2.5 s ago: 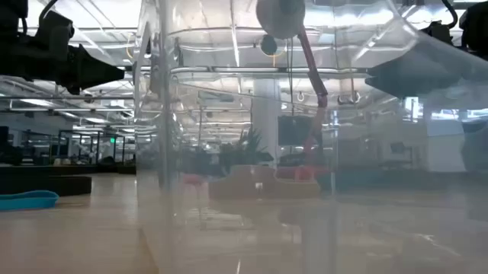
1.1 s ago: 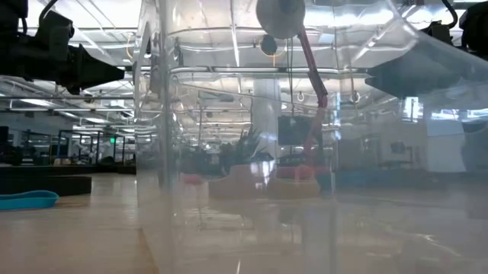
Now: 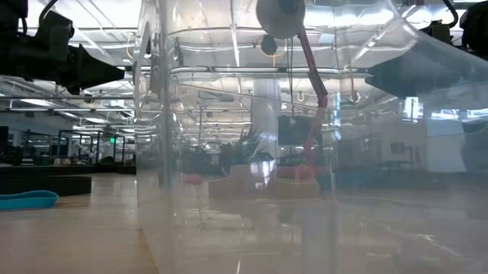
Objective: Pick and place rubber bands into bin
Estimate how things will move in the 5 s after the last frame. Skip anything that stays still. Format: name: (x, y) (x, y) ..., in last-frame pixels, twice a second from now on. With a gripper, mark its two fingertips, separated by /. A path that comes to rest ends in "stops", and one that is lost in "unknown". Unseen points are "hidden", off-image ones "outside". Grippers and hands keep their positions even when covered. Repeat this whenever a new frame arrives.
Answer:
robot's right gripper: (370, 79)/(368, 88) (370, 79)/(368, 88) (368, 91)/(367, 97) (368, 101)/(369, 105) (375, 98)/(377, 102) (386, 113)/(390, 115) (382, 110)/(386, 113) (377, 108)/(387, 114) (382, 136)/(397, 139) (400, 163)/(419, 166) (403, 178)/(421, 182)

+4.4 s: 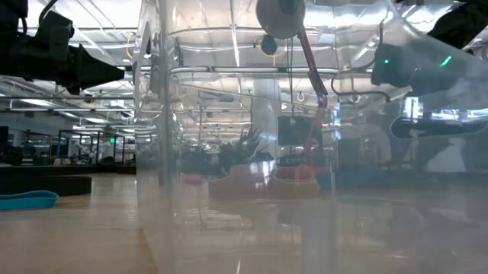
clear plastic bin: (316, 140) (316, 140) (316, 140) (316, 140) (316, 140) (316, 140) (316, 140) (316, 140) (323, 140) (338, 141) (348, 142)
pink rubber band: hidden hidden hidden hidden hidden hidden hidden hidden (392, 161) (408, 187) (418, 202)
robot's right gripper: (396, 159)/(414, 162) (397, 174)/(416, 179) (420, 186)/(425, 187) (414, 182)/(414, 182) (345, 99)/(345, 99) (340, 26)/(340, 26) outside outside (389, 103)/(389, 103) (391, 94)/(386, 98) outside

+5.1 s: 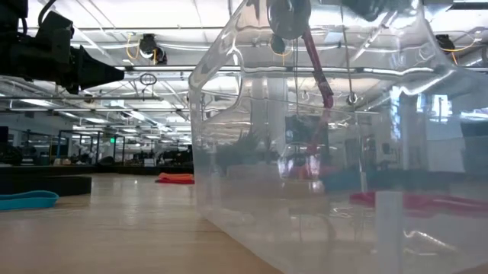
wide black rubber band: (427, 181) (427, 181) (427, 181) (427, 179) (427, 177) (427, 175) (398, 115) (364, 42) hidden (376, 31) (404, 118)
robot's right gripper: outside outside/(372, 3) (410, 112)/(401, 114) (428, 171)/(419, 170) (428, 178)/(426, 177) (404, 143)/(404, 143) (378, 77)/(378, 77) outside outside outside (407, 6)/(407, 6)

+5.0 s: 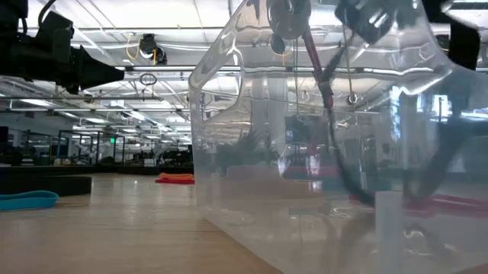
wide black rubber band: (404, 118) (390, 160) (419, 183) (431, 199) (433, 202) stops
small black rubber band: hidden hidden hidden hidden hidden hidden hidden (464, 137) (423, 64) hidden hidden
robot's right gripper: (407, 6)/(407, 6) (415, 96)/(411, 98) (435, 58)/(404, 75) (468, 21)/(446, 39) outside outside outside outside (405, 32)/(405, 32) outside outside

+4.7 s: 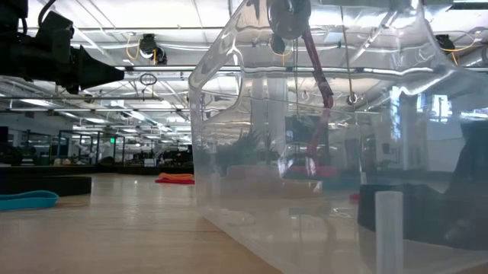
small black rubber band: hidden hidden (372, 145) (372, 143) (371, 140) (369, 184) stops
robot's right gripper: outside (358, 17)/(358, 17) (368, 121)/(368, 122) (367, 129)/(366, 129) (371, 128)/(366, 129) (410, 92)/(385, 104) outside outside outside outside outside

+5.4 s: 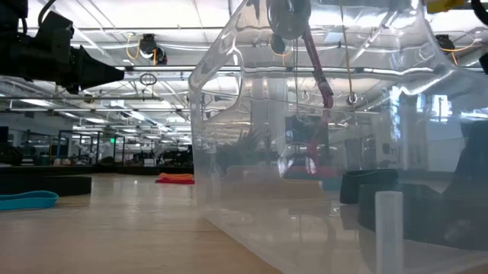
green rubber band: hidden hidden hidden hidden hidden hidden hidden hidden (355, 87) (382, 163) (388, 170)
robot's right gripper: outside outside outside outside outside outside outside outside (338, 66)/(338, 66) (360, 129)/(360, 129) (381, 107)/(361, 110)

